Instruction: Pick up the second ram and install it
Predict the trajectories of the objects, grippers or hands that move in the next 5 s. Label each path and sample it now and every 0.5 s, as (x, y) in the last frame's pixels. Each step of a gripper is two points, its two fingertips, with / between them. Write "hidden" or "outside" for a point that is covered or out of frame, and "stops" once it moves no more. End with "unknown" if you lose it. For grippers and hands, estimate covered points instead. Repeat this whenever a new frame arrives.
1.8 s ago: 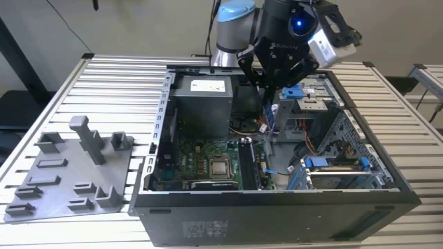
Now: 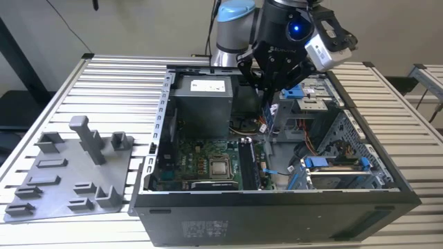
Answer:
RAM stick: (267, 118) (267, 119) (267, 120) (267, 121) (267, 122) (266, 123) (266, 124) (265, 125) stops
gripper: (266, 103)/(264, 103) (266, 104)/(264, 104) (266, 104)/(264, 104) (266, 106)/(264, 106) (266, 108)/(264, 108) (265, 109)/(263, 109) (265, 110)/(263, 110) (265, 111)/(263, 111) stops

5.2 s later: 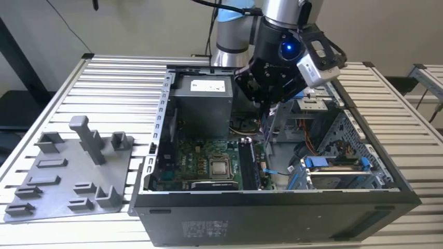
RAM stick: (264, 129) (264, 130) (263, 132) (263, 133) (262, 135) (262, 137) (262, 138) (260, 140) (258, 141) (256, 144) (255, 147)
gripper: (264, 115)/(261, 115) (263, 116)/(261, 116) (263, 117)/(261, 117) (263, 119)/(260, 119) (262, 121)/(260, 121) (262, 123)/(260, 123) (261, 125)/(259, 125) (261, 127)/(259, 127) (258, 128)/(256, 128) (256, 131)/(254, 131) (256, 134)/(254, 134)

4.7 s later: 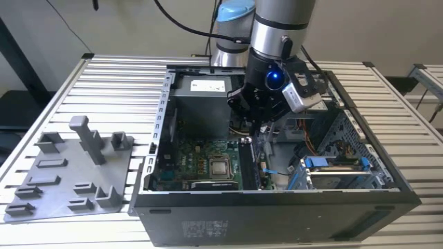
RAM stick: (255, 145) (255, 148) (254, 151) (253, 153) (253, 155) (252, 158) (250, 160) (249, 162) (248, 163) stops
gripper: (256, 132)/(254, 132) (255, 135)/(253, 135) (255, 138)/(253, 138) (254, 140)/(252, 140) (253, 143)/(252, 143) (253, 146)/(251, 146) (251, 148)/(249, 148) (249, 151)/(248, 151) (249, 151)/(247, 151) stops

